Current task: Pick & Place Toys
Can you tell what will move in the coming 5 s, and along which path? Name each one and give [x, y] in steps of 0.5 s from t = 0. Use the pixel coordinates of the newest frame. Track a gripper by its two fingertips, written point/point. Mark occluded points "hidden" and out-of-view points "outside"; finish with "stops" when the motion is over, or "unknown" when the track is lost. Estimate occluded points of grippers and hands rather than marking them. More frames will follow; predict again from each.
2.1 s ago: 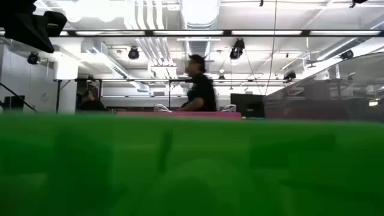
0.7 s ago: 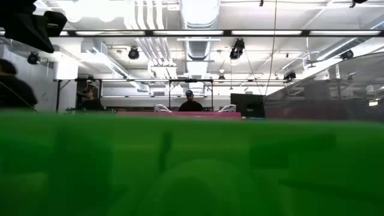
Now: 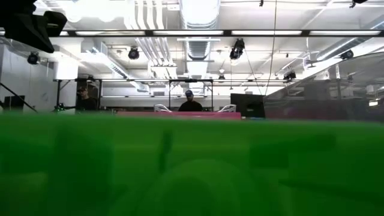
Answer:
robot's left gripper: [54, 53]/[54, 53] [54, 53]/[54, 53] [54, 53]/[54, 53] [54, 53]/[54, 53] [54, 53]/[54, 53] [54, 53]/[54, 53] [54, 53]/[54, 53] [54, 53]/[53, 53] [54, 53]/[53, 53] [54, 53]/[54, 53] [65, 45]/[65, 45]

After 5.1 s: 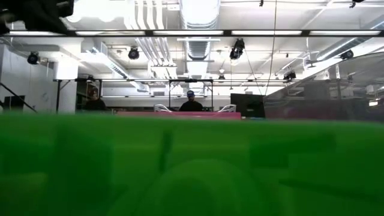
robot's left gripper: [71, 34]/[71, 34] [89, 3]/[89, 3] [88, 4]/[88, 4] [88, 4]/[88, 4] [88, 4]/[88, 4] [88, 8]/[87, 7] [94, 17]/[88, 8] [97, 24]/[91, 14] [110, 37]/[105, 29] [119, 37]/[116, 29] [124, 48]/[123, 43]
robot's right gripper: outside outside outside outside outside/[288, 0] [281, 0]/[278, 6] [270, 7]/[266, 20] [257, 16]/[254, 26] [246, 18]/[244, 27] [236, 26]/[234, 33] [266, 63]/[259, 66]

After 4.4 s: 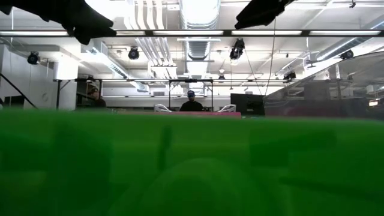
pink plush die: [307, 115] [307, 115] [307, 115] [307, 115] [307, 115] [308, 115] [311, 115] [307, 101] [276, 68] [249, 49] [255, 90]
robot's left gripper: [117, 35]/[113, 27] [124, 48]/[123, 42] [124, 47]/[123, 43] [124, 48]/[123, 43] [124, 47]/[123, 43] [125, 47]/[123, 43] [125, 47]/[123, 43] [125, 47]/[123, 43] [125, 47]/[123, 43] [126, 44]/[125, 39] [127, 41]/[126, 36]
robot's right gripper: [236, 20]/[235, 28] [259, 58]/[253, 61] [291, 78]/[282, 79] [312, 90]/[296, 89] [320, 104]/[302, 96] [331, 125]/[314, 113] [326, 125]/[319, 119] [316, 103]/[312, 101] [296, 53]/[294, 55] [263, 36]/[262, 39] [245, 63]/[247, 64]

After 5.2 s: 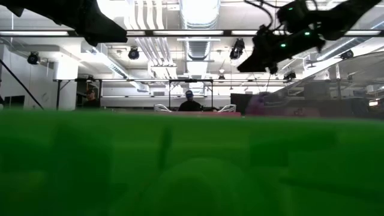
pink plush die: [333, 118] [333, 118] [333, 118] [333, 118] [333, 118] [333, 118] [333, 118] [333, 118] [333, 118] [333, 118] [323, 104]
robot's right gripper: [236, 68]/[238, 70] [228, 74]/[230, 76] [247, 77]/[248, 79] [280, 89]/[277, 94] [327, 75]/[316, 81] [381, 93]/[356, 95] outside/[362, 82] [366, 113]/[341, 99] [360, 125]/[337, 108] [352, 118]/[345, 113] [341, 95]/[339, 93]

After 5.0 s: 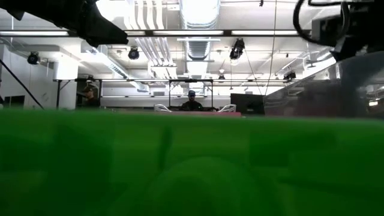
pink plush die: [323, 104] [292, 75] [261, 52] [235, 56] [214, 86] [204, 98] hidden hidden hidden hidden hidden
robot's right gripper: [341, 95]/[339, 93] [312, 57]/[311, 57] [279, 42]/[279, 42] [249, 53]/[249, 53] [224, 80]/[225, 81] [212, 93]/[213, 93] [215, 93]/[216, 94] [213, 91]/[217, 94] [201, 67]/[206, 72] [211, 33]/[211, 43] [256, 31]/[250, 44]

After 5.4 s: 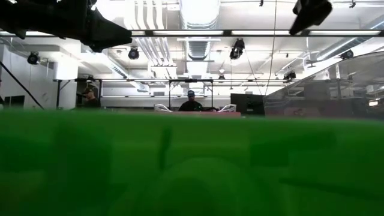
green plush die: hidden hidden hidden hidden hidden hidden hidden hidden [337, 8] [272, 6] [238, 11]
robot's right gripper: [310, 8]/[293, 34] outside outside outside outside outside outside outside outside outside outside/[242, 2]

